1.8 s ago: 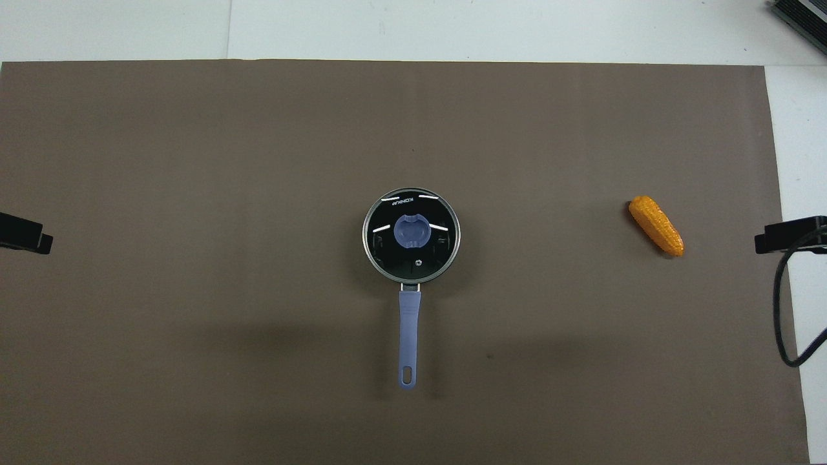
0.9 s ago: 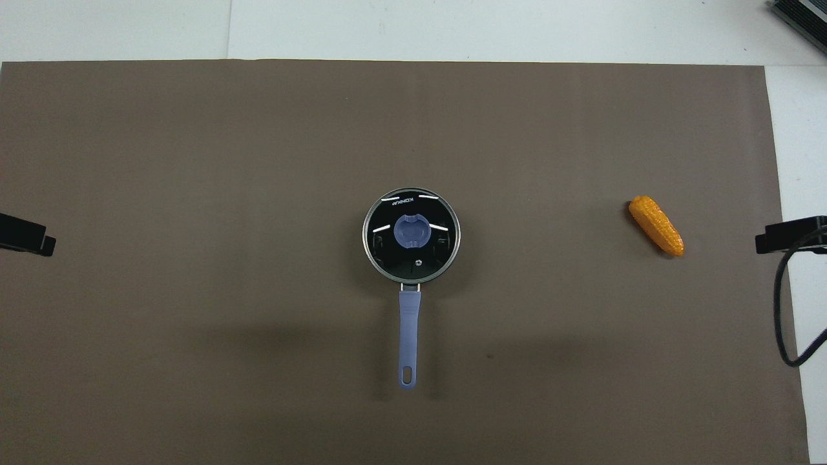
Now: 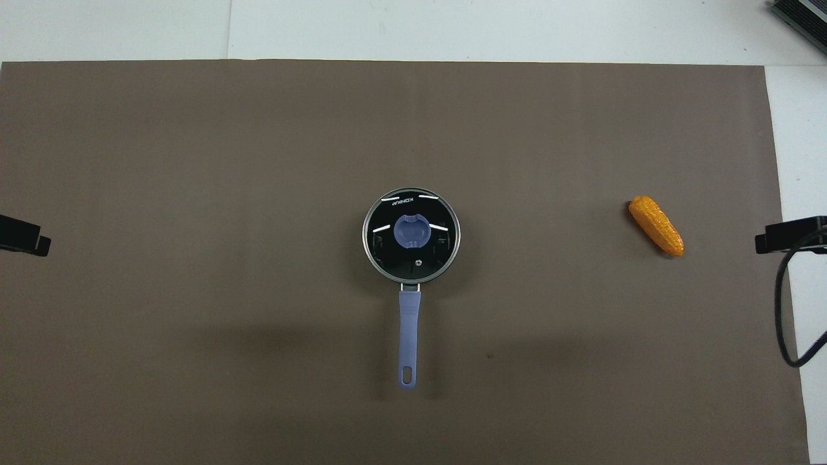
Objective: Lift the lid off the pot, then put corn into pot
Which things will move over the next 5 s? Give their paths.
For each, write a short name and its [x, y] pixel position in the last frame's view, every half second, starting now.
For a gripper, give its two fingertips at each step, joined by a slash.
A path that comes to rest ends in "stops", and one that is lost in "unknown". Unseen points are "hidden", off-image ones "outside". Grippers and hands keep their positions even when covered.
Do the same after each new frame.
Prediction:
robot's left gripper: [37, 246]/outside [37, 246]/outside [37, 246]/outside [40, 246]/outside [121, 250]/[47, 237] [261, 260]/[194, 244] [368, 248]/[310, 241] [430, 253]/[376, 248] [431, 236]/[379, 232] [433, 229]/[383, 225] [431, 231]/[387, 227]
robot's right gripper: outside/[760, 247] outside/[759, 246] outside/[760, 246] outside/[760, 246] outside/[759, 249] [785, 219]/[725, 239] [718, 195]/[675, 225] [695, 190]/[663, 223] [672, 200]/[642, 232] [662, 212]/[642, 233] [659, 209]/[645, 218]

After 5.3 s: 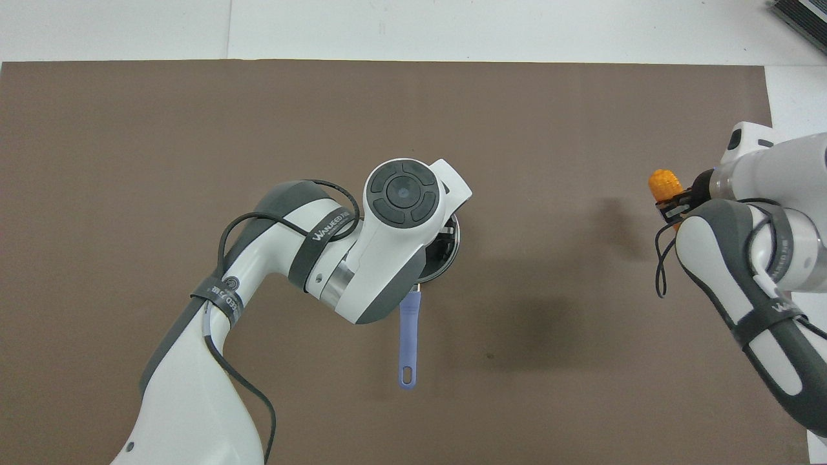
glass lid with blue knob: [411, 235] [407, 234] [382, 219] [283, 182] [191, 193] [147, 235] [142, 275] [141, 282] stops
yellow corn cob: [676, 205] [688, 204] [693, 198] [600, 199] [474, 212] [424, 229] [409, 234] stops
robot's left gripper: [428, 236]/[388, 232] [419, 231]/[390, 228] [382, 210]/[357, 210] [275, 171]/[250, 173] [194, 185]/[170, 186] [143, 240]/[120, 238] [143, 279]/[122, 275] [148, 274]/[102, 267] [160, 241]/[111, 238] [139, 224]/[82, 224] [98, 224]/[32, 224]
robot's right gripper: [677, 199]/[661, 208] [691, 196]/[674, 204] [692, 194]/[671, 197] [587, 200]/[565, 199] [482, 205]/[462, 203] [425, 225]/[406, 224] [415, 225]/[397, 224] [412, 235]/[395, 235] [434, 230]/[387, 229] [506, 177]/[455, 170] [624, 168]/[565, 159]

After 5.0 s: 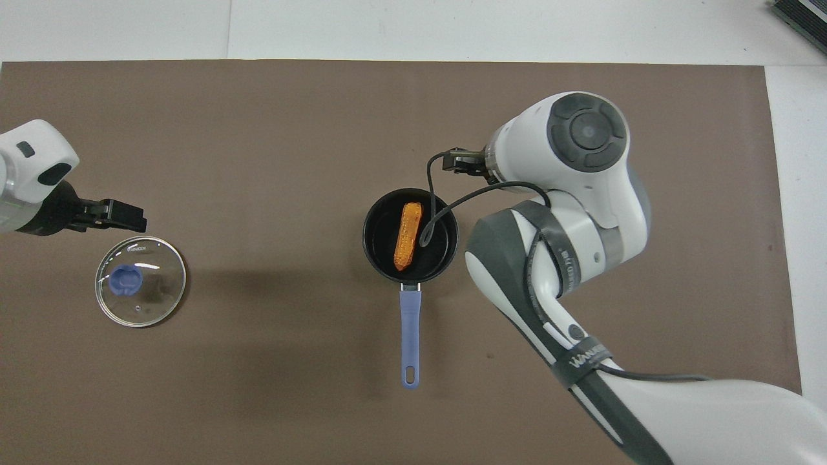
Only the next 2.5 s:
robot's left gripper: [94, 224]/[27, 224] [68, 233]/outside [63, 240]/outside stops
robot's right gripper: [634, 169]/[573, 159] [706, 202]/[636, 188] [813, 227]/[740, 215] [823, 238]/[750, 231] [824, 239]/[752, 233] outside/[760, 237]

